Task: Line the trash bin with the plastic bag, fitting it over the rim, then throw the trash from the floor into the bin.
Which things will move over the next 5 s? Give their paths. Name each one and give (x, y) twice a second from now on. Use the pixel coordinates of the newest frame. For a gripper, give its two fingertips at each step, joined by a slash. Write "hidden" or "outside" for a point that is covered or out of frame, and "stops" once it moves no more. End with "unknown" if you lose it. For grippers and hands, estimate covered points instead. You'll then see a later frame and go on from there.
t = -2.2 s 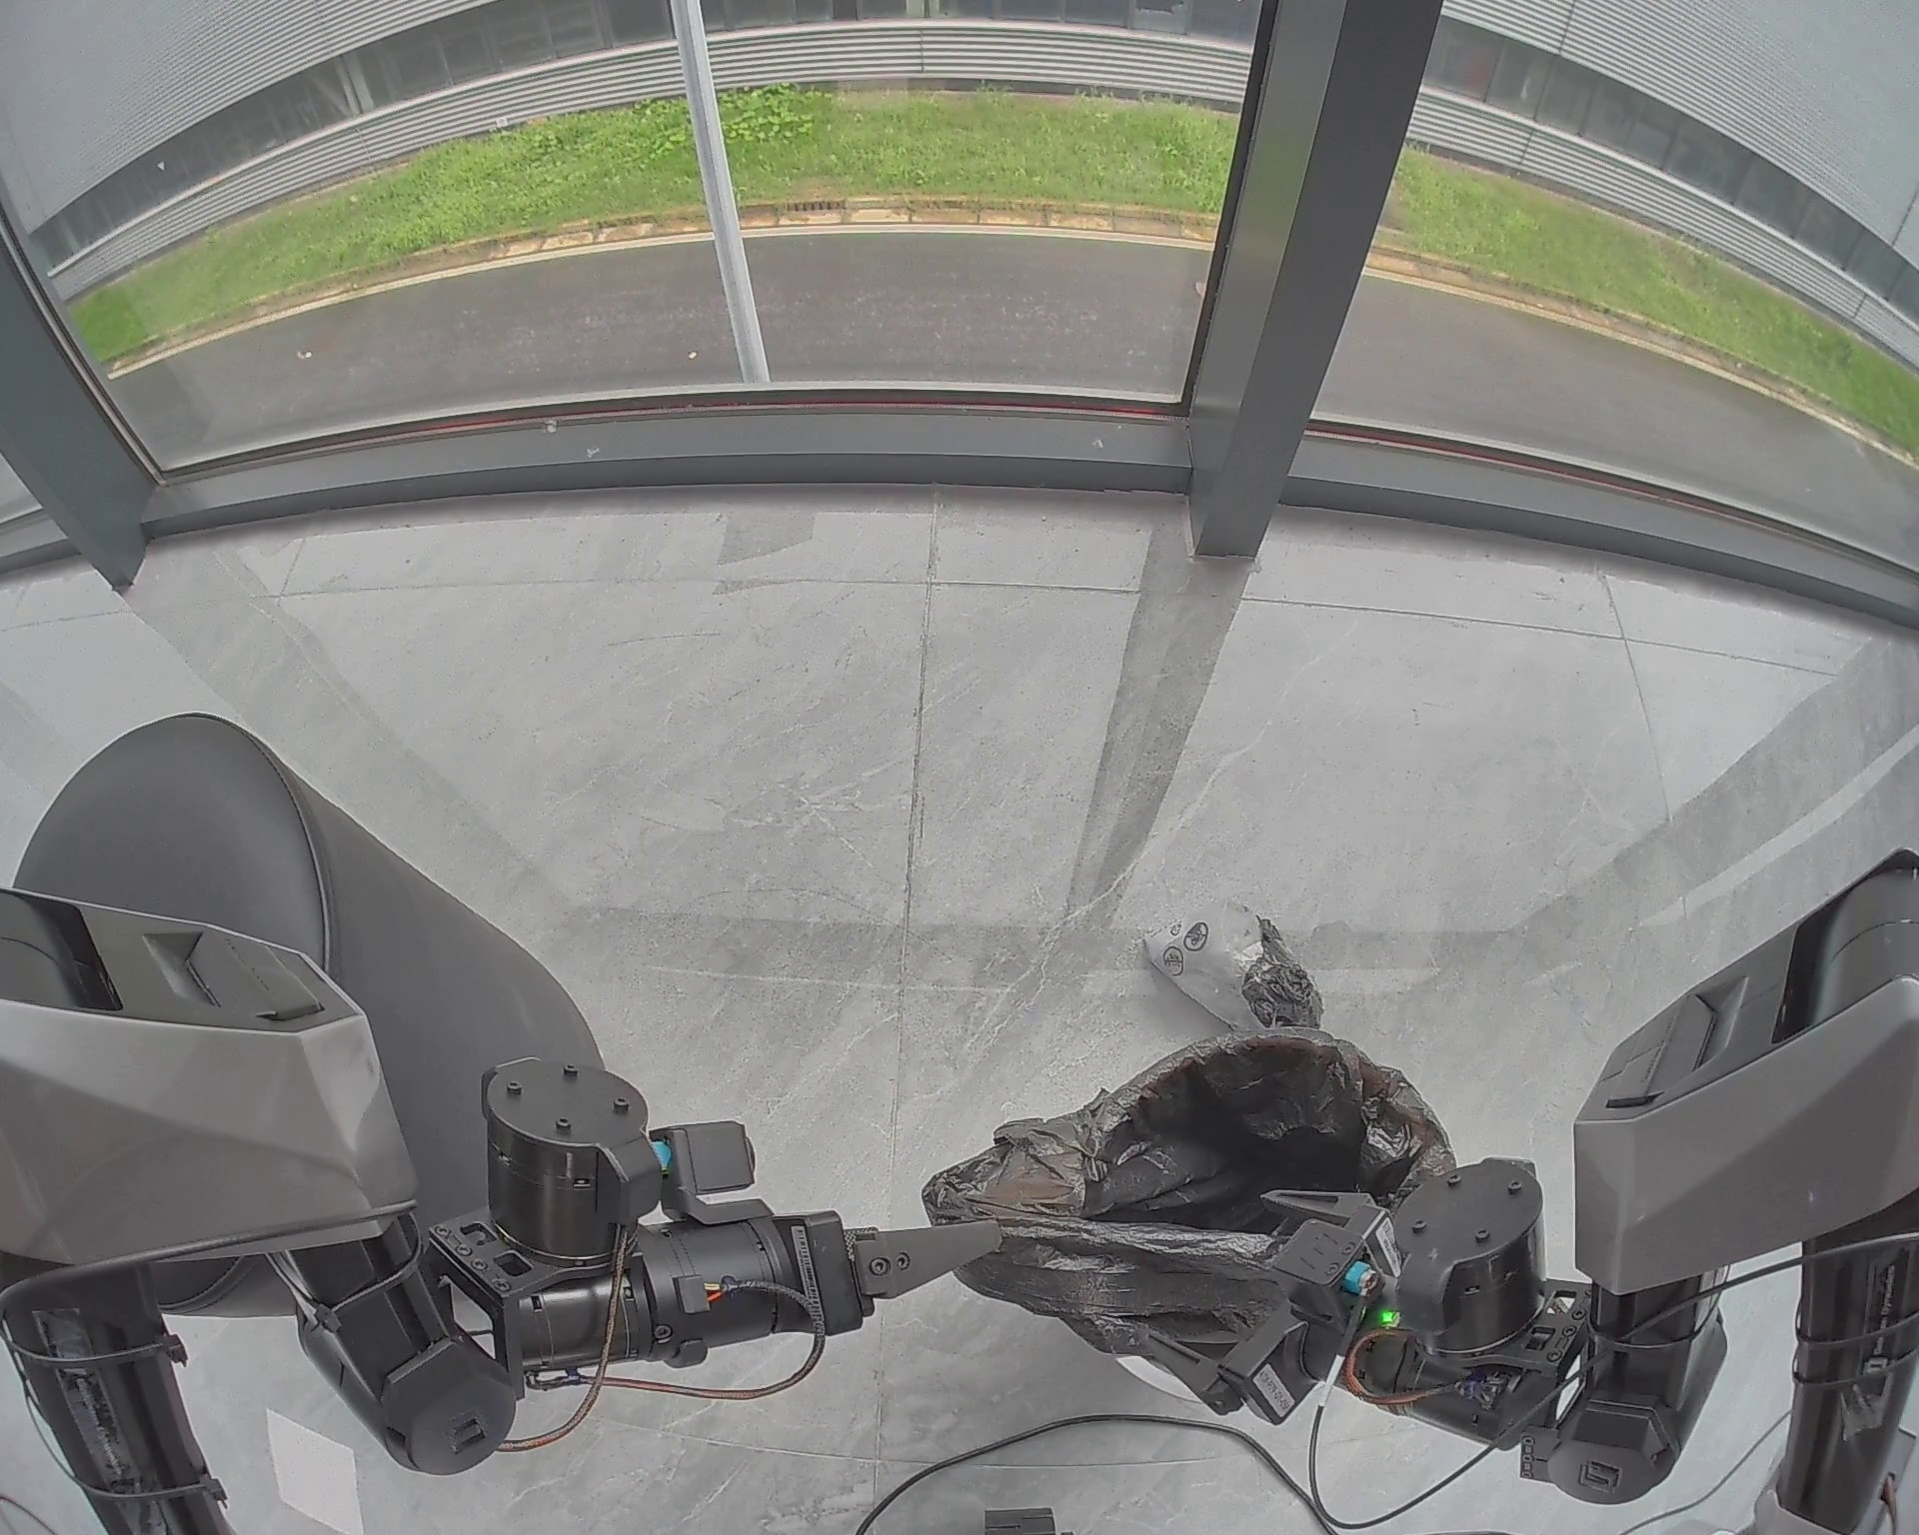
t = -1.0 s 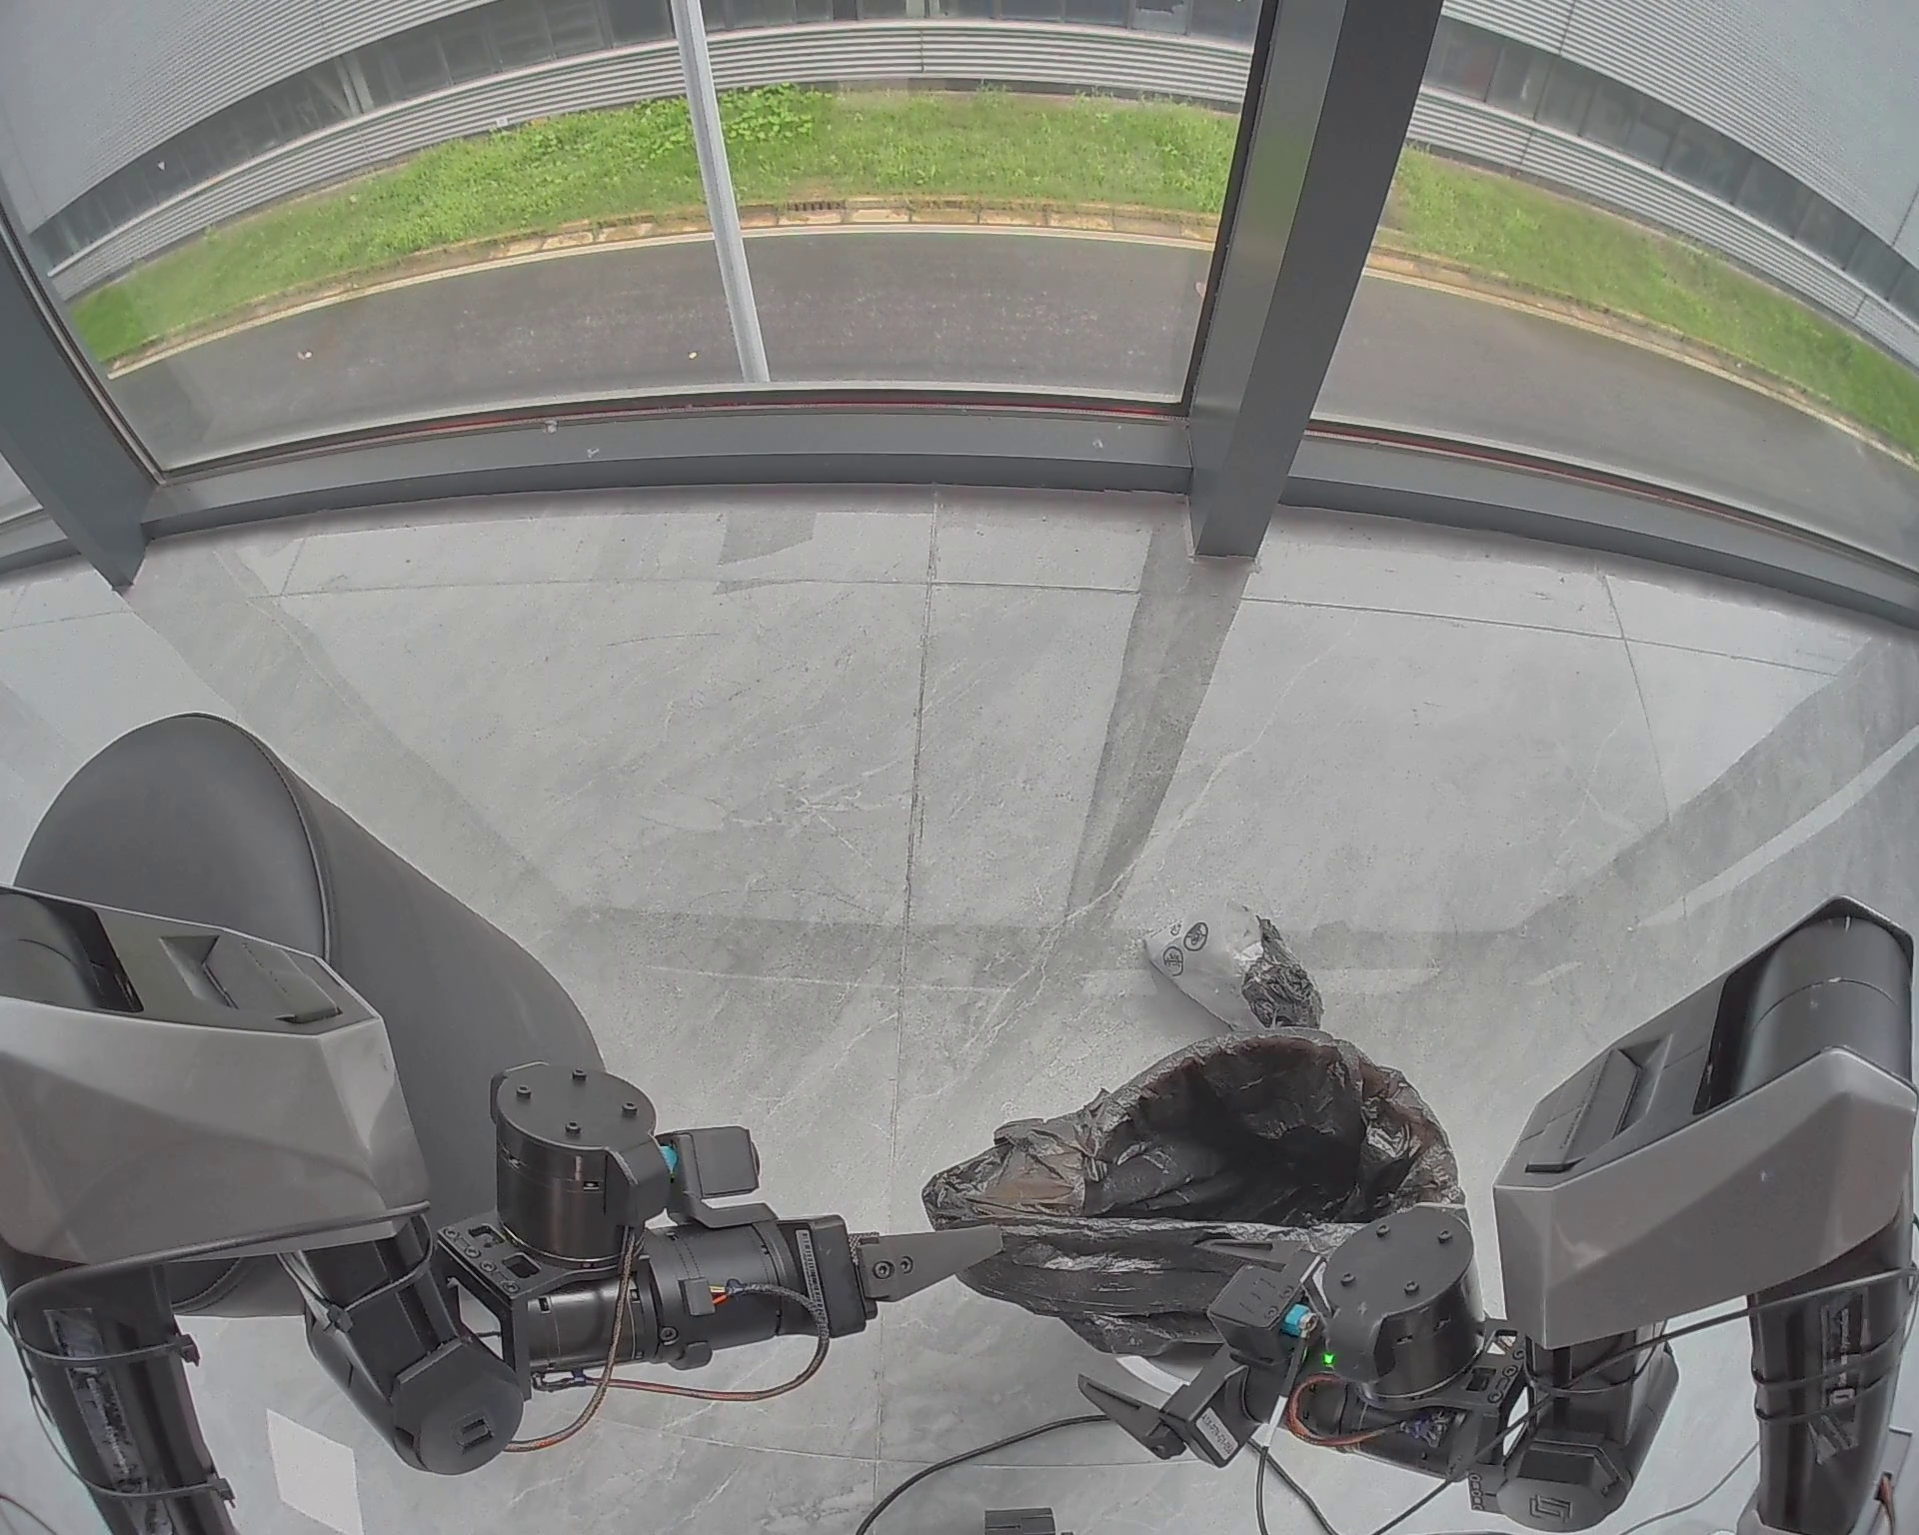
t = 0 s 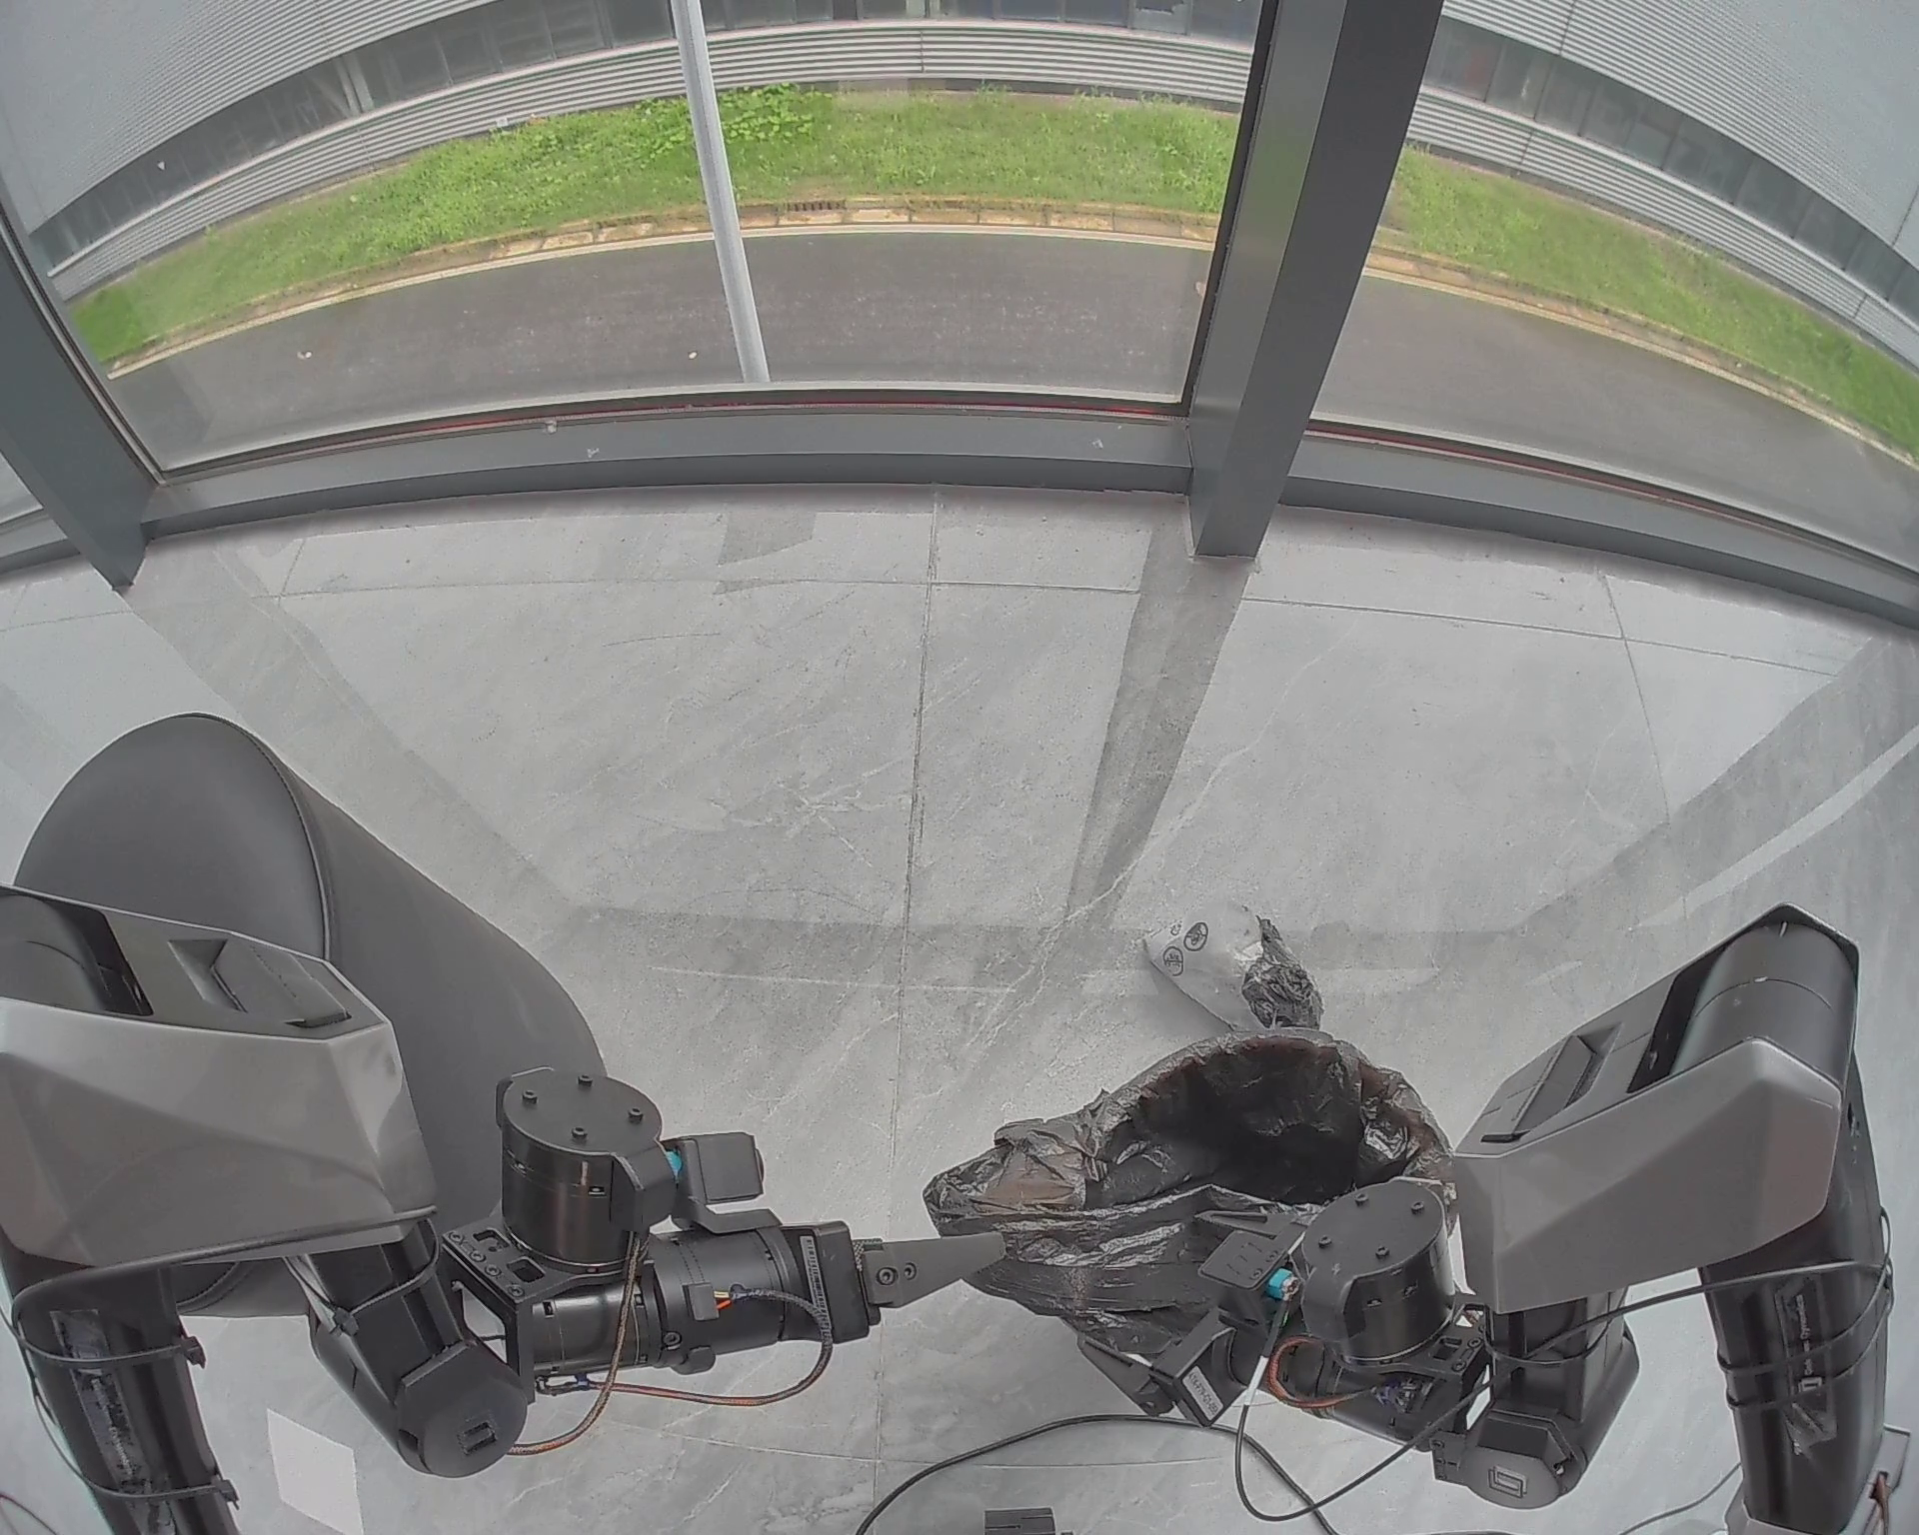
black plastic bag: (1205, 1193) (1205, 1193) (1207, 1193) (1218, 1201) (1234, 1213) (1243, 1223) stops
robot's right gripper: (1093, 1339)/(1205, 1226) (1072, 1339)/(1182, 1228) (1119, 1284)/(1124, 1278) (1124, 1287)/(1129, 1282) (1245, 1384)/(1250, 1378) (1241, 1414)/(1246, 1409) (1241, 1416)/(1246, 1411) (1243, 1416)/(1247, 1411) (1265, 1391)/(1270, 1386) stops

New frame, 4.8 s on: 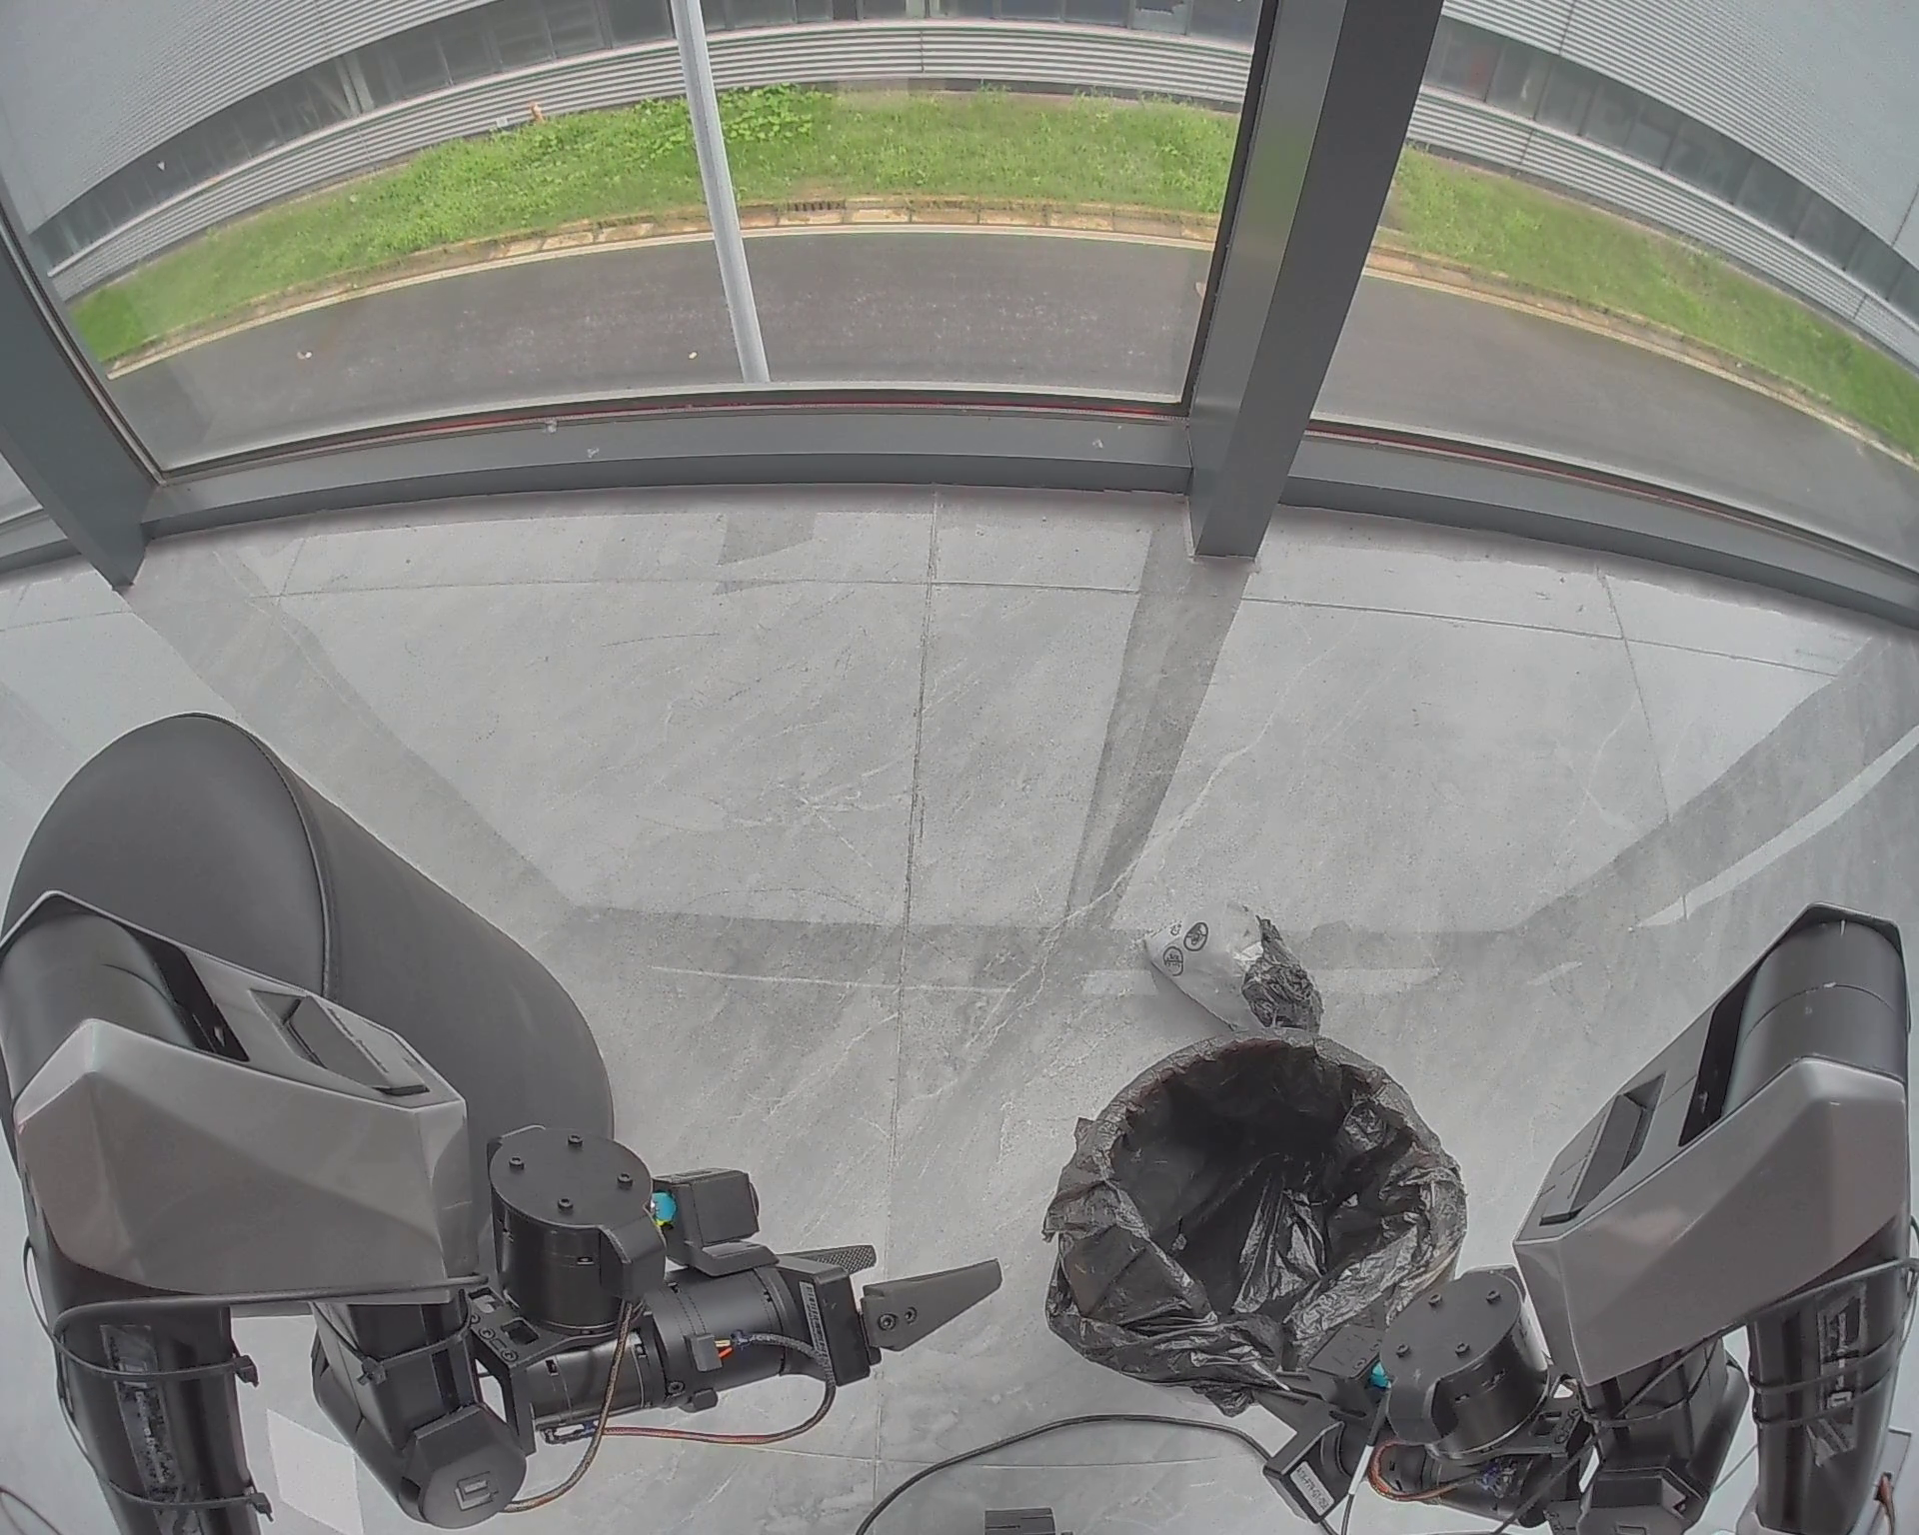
robot's left gripper: (876, 1260)/(994, 1277) (883, 1271)/(1000, 1288) (898, 1285)/(1017, 1305) (903, 1289)/(1022, 1309) (907, 1291)/(1026, 1310) (913, 1292)/(1031, 1312) (914, 1295)/(1033, 1315) (926, 1298)/(1045, 1319) (919, 1290)/(1036, 1303) (816, 1202)/(942, 1188) (797, 1210)/(934, 1201)
robot's right gripper: (1267, 1390)/(1272, 1385) (1246, 1409)/(1251, 1404) (1215, 1451)/(1220, 1445) (1173, 1507)/(1238, 1425) (1147, 1513)/(1255, 1391) (1211, 1402)/(1334, 1299) (1221, 1455)/(1334, 1353) (1230, 1509)/(1336, 1401) (1243, 1366)/(1370, 1302) (1309, 1184)/(1435, 1156) (1376, 1134)/(1501, 1130)

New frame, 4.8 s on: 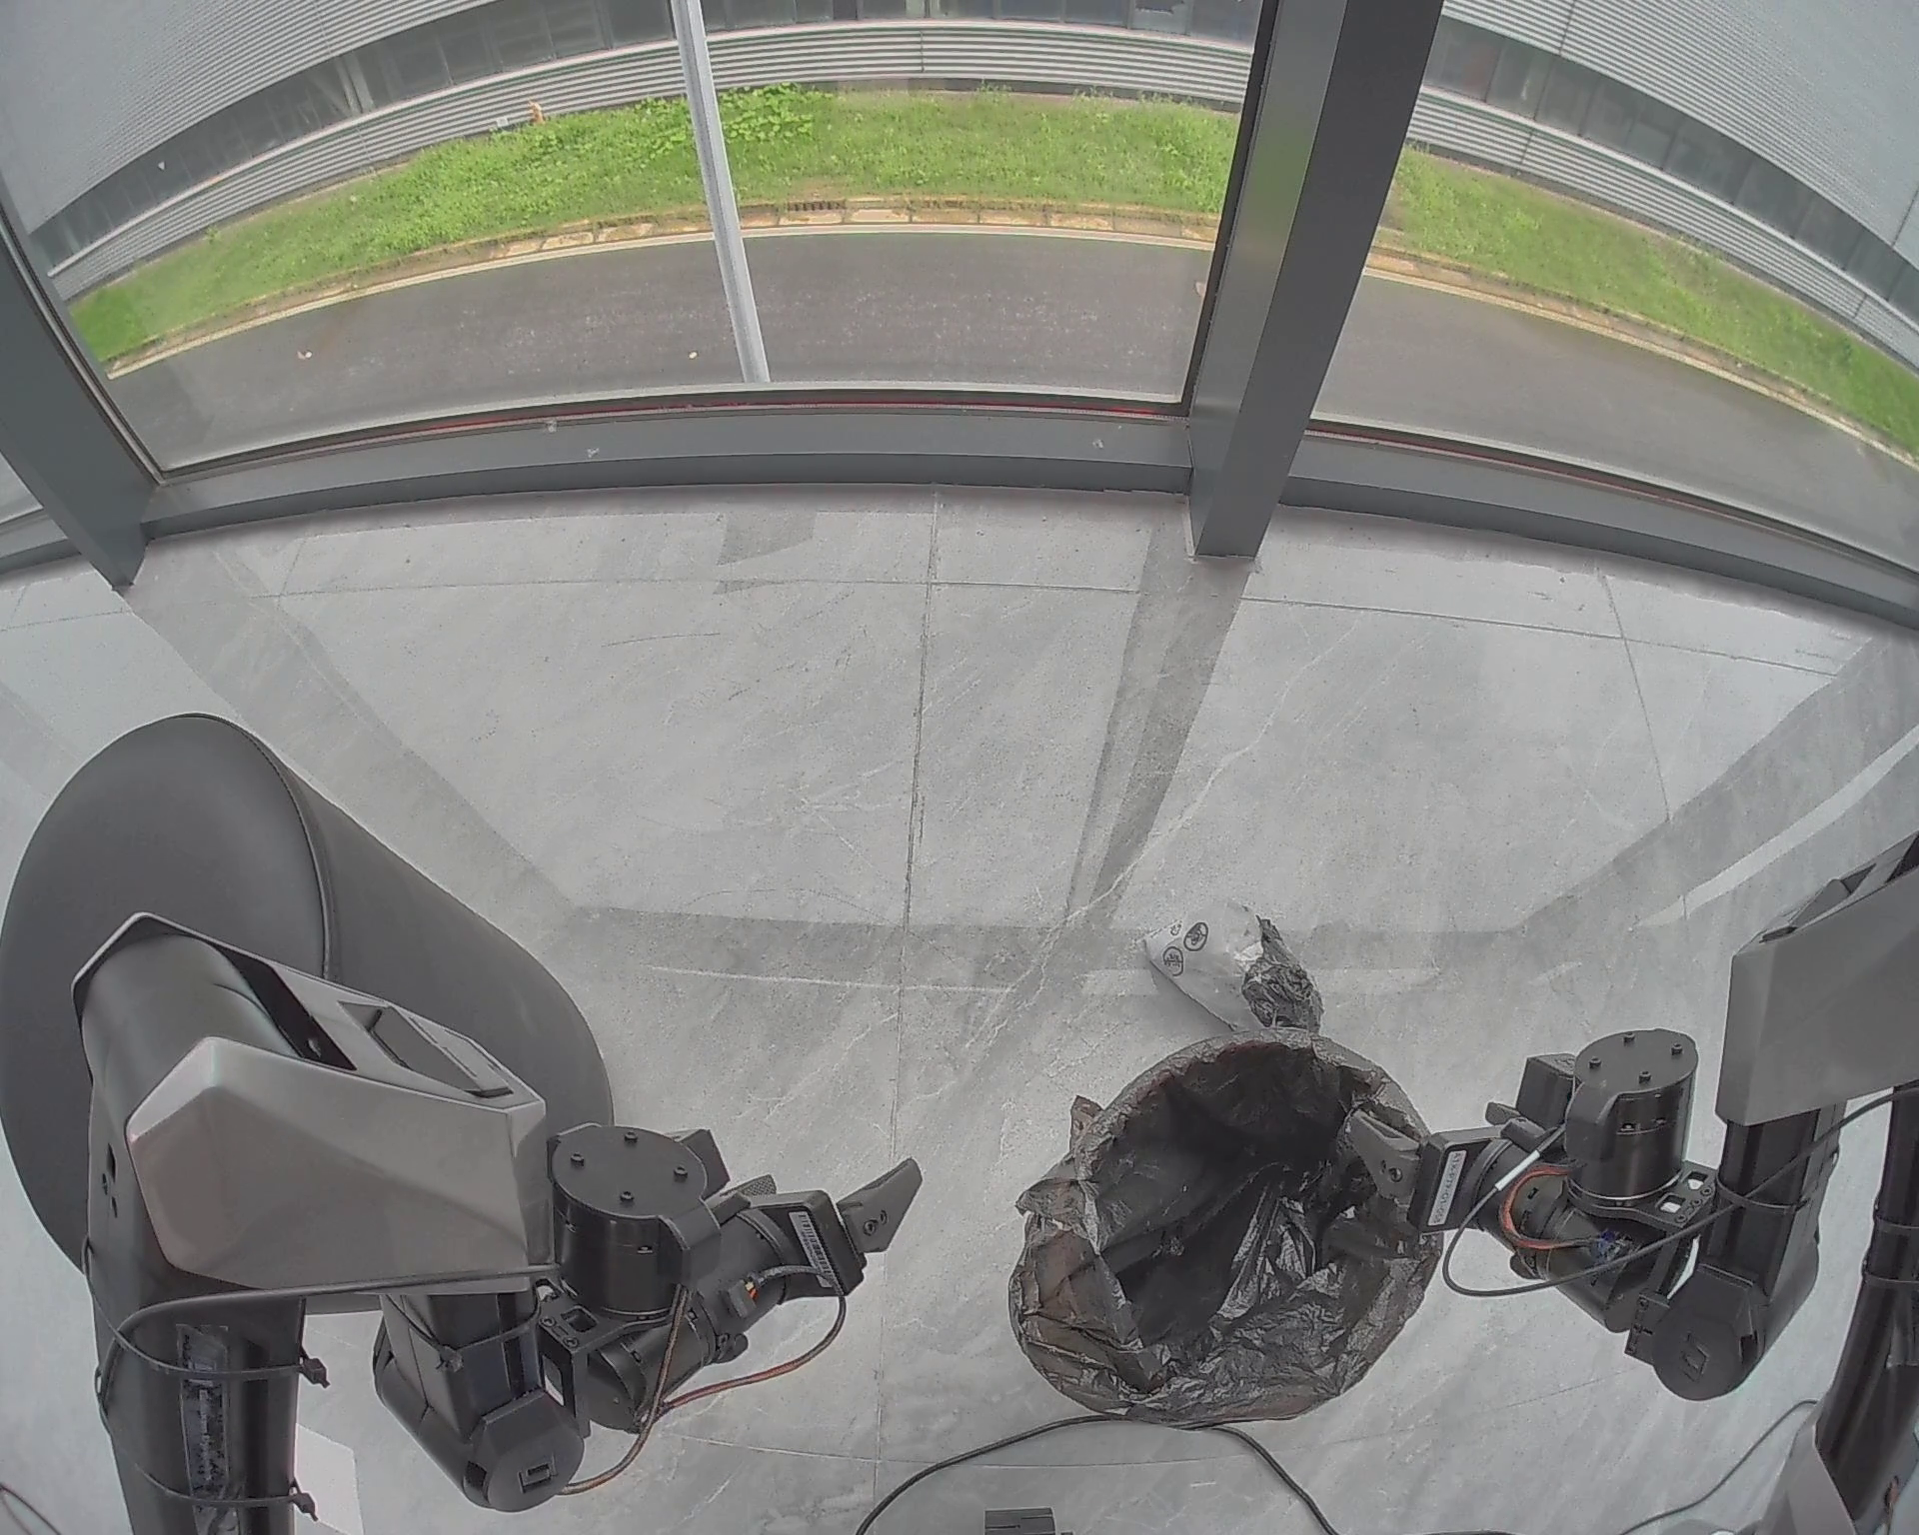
black plastic bag: (1223, 1226) (1223, 1226) (1223, 1226) (1223, 1226) (1223, 1226) (1223, 1226) (1210, 1238) (1196, 1250) (1085, 1136) (1055, 1121) (1009, 1106)
round trash bin: (1220, 1223) (1220, 1223) (1220, 1223) (1220, 1223) (1220, 1223) (1220, 1223) (1207, 1234) (1193, 1244) (1088, 1130) (1055, 1115) (1009, 1102)
robot's left gripper: (780, 1188)/(914, 1174) (831, 1199)/(976, 1198) (971, 1255)/(1131, 1300) (1013, 1236)/(1160, 1293) (1017, 1184)/(1160, 1233) (1041, 1186)/(1151, 1222) (1092, 1200)/(1109, 1206) (1060, 1173)/(1077, 1178) (918, 1068)/(935, 1070) (896, 1054)/(914, 1056) (839, 1037)/(856, 1039)
robot's right gripper: (1366, 1124)/(1492, 1115) (1387, 1136)/(1512, 1132) (1396, 1128)/(1520, 1124) (1397, 1125)/(1520, 1121) (1399, 1133)/(1523, 1128) stops

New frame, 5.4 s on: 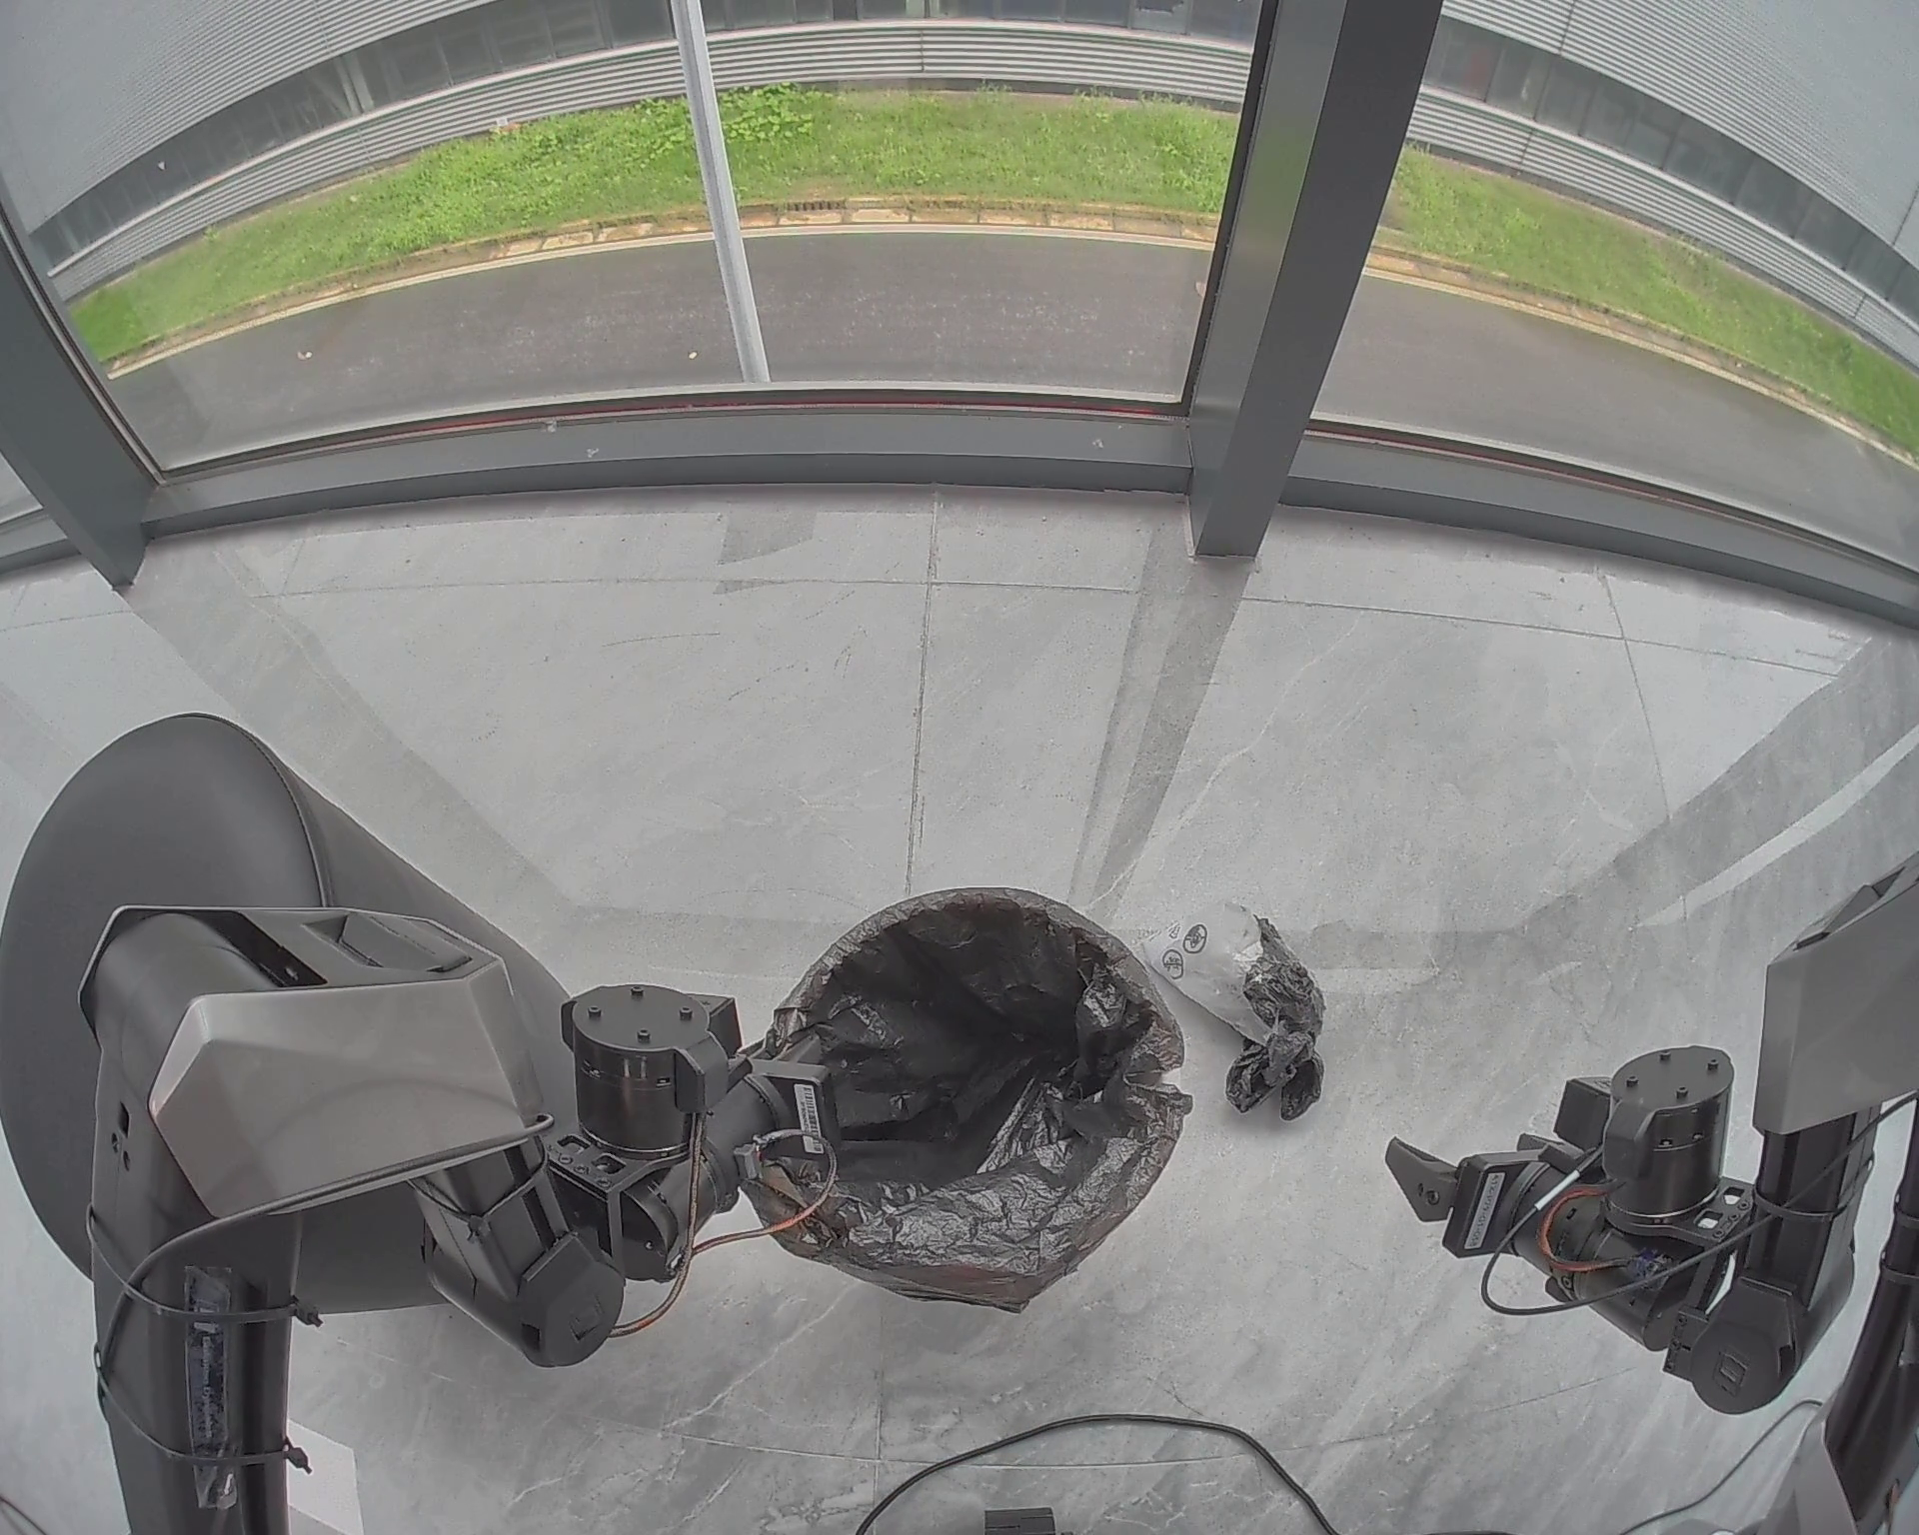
crumpled black and white plastic wrapper: (1247, 1001) (1247, 1001) (1247, 1001) (1247, 1001) (1247, 1001) (1247, 1001) (1249, 1006) (1255, 1028) (1263, 1038) stops
robot's left gripper: (800, 1037)/(816, 1038) (770, 1040)/(818, 1044) (712, 1032)/(853, 1043) (684, 1025)/(823, 1018) (706, 1036)/(834, 1004) (718, 1043)/(848, 1022) (736, 1071)/(866, 1055) stops
robot's right gripper: (1400, 1151)/(1523, 1146) (1400, 1152)/(1523, 1147) (1399, 1155)/(1522, 1150) (1401, 978)/(1518, 987) (1341, 864)/(1453, 876) (1279, 860)/(1385, 868) (1241, 904)/(1345, 909) (1212, 936)/(1316, 937) (1212, 969)/(1321, 965) (1178, 975)/(1291, 961) (1206, 979)/(1314, 966)

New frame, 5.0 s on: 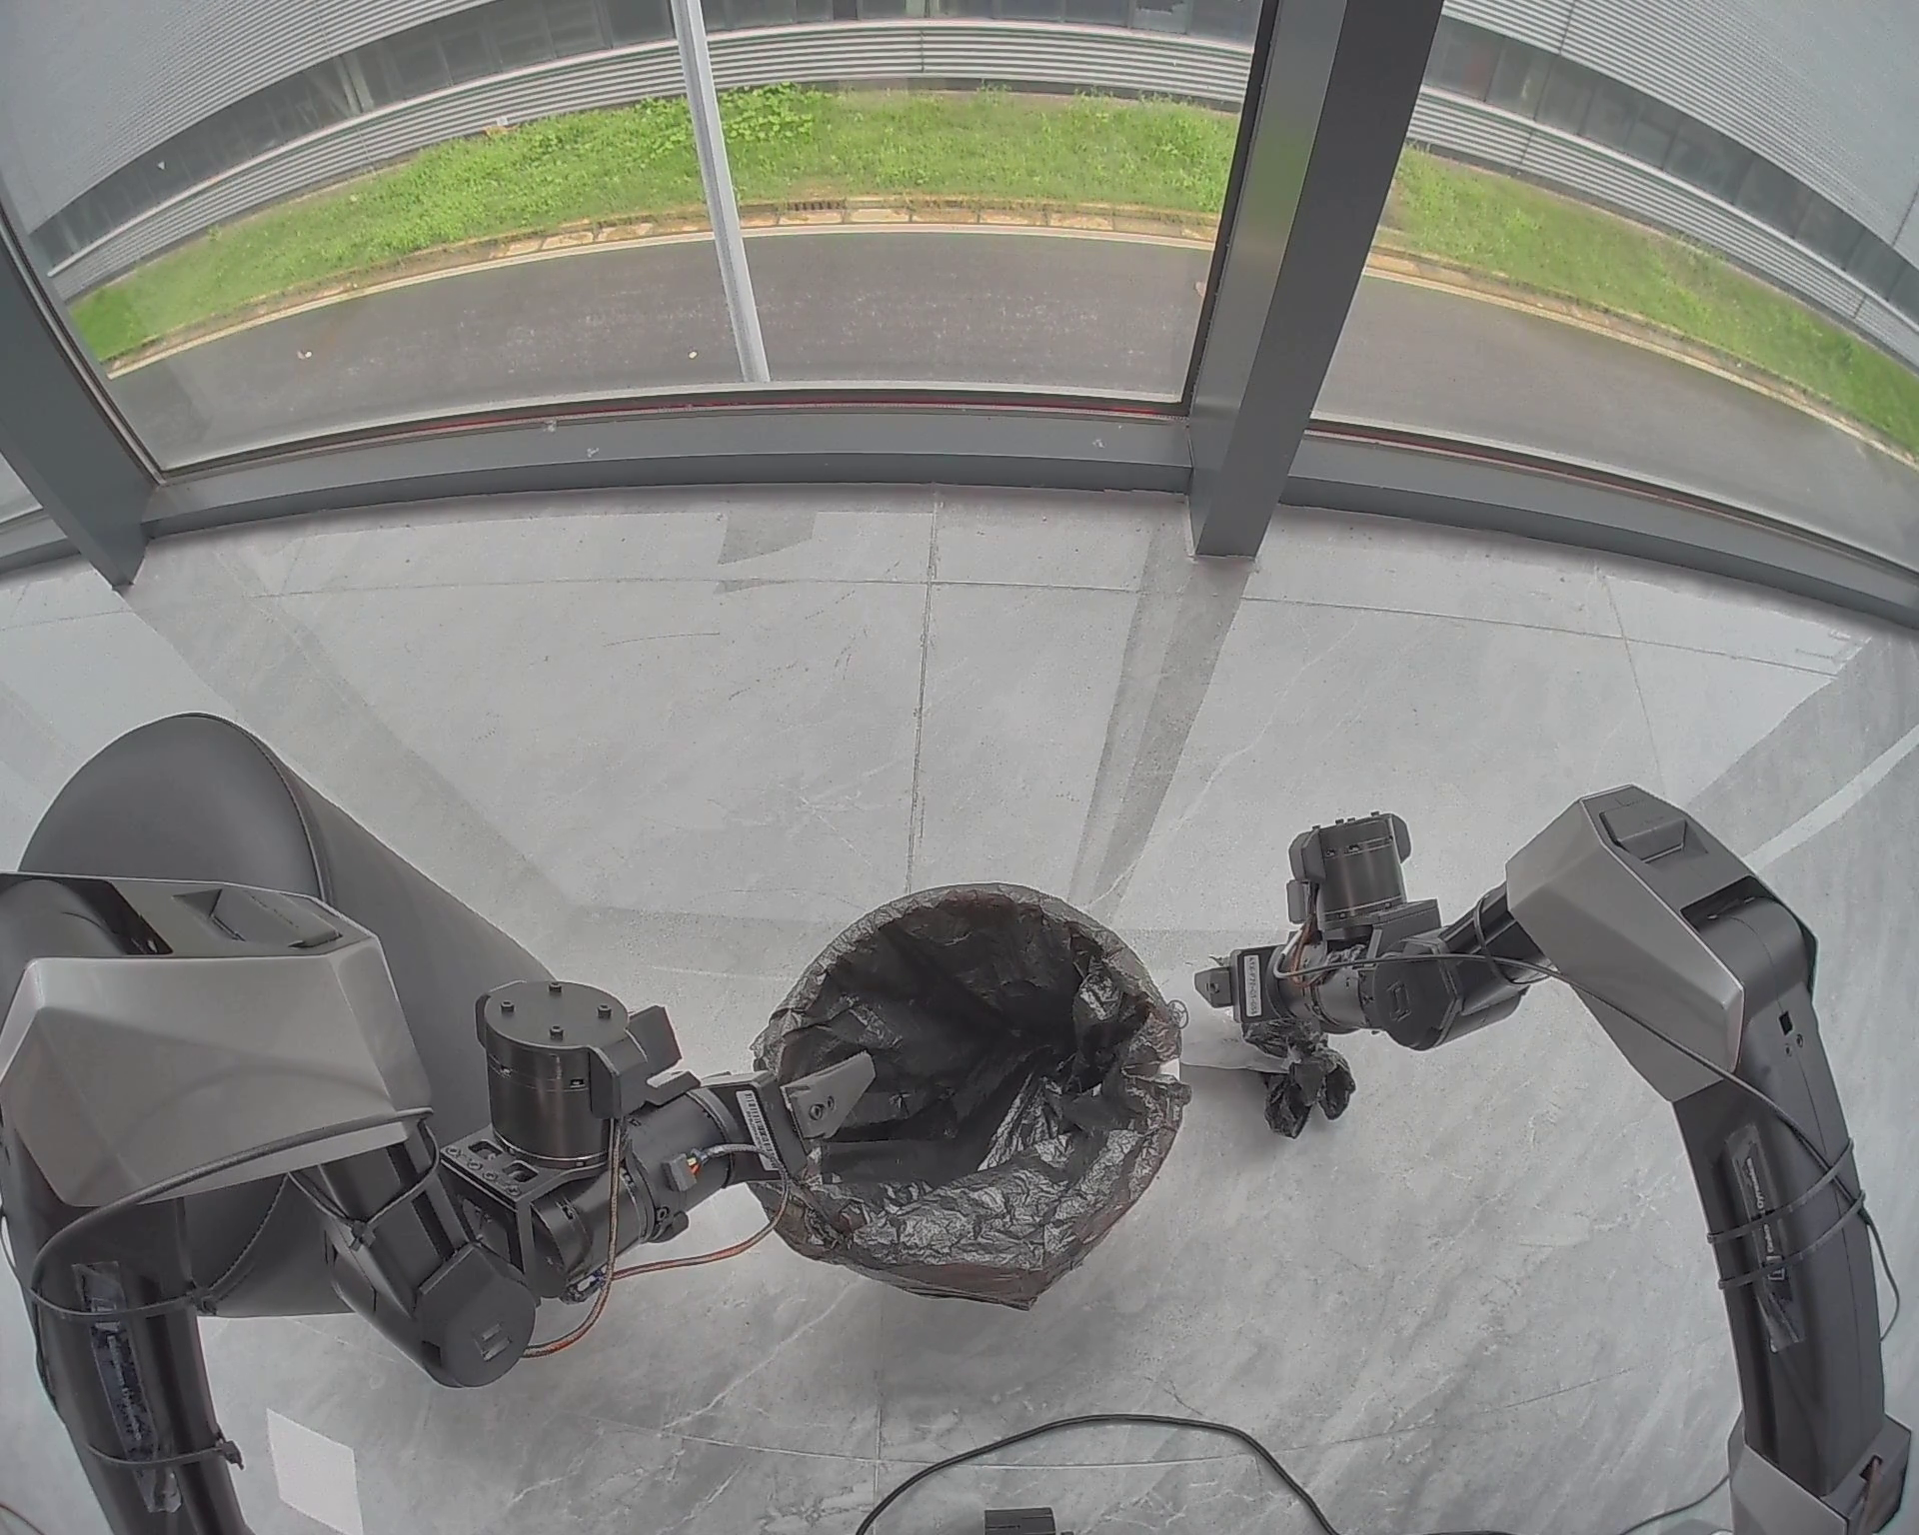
crumpled black and white plastic wrapper: (1265, 1040) (1269, 1045) (1272, 1049) (1274, 1024) (1272, 953) (1257, 948) (1248, 956) (1244, 960) stops
robot's left gripper: (738, 1079)/(868, 1063) (739, 1083)/(868, 1067) (740, 1078)/(869, 1062) (739, 1078)/(868, 1062) (737, 1076)/(866, 1060) (736, 1076)/(866, 1059) (741, 1080)/(872, 1064) (745, 1089)/(875, 1075) (748, 1104)/(877, 1090) stops
robot's right gripper: (1206, 979)/(1314, 966) (1203, 988)/(1310, 975) (1256, 984)/(1260, 983) (1265, 962)/(1269, 962) (1291, 923)/(1296, 923) (1265, 794)/(1270, 794) (1222, 714)/(1228, 715) (1271, 786)/(1275, 787) (1267, 865)/(1275, 868) (1212, 891)/(1324, 917) (1210, 942)/(1320, 959)

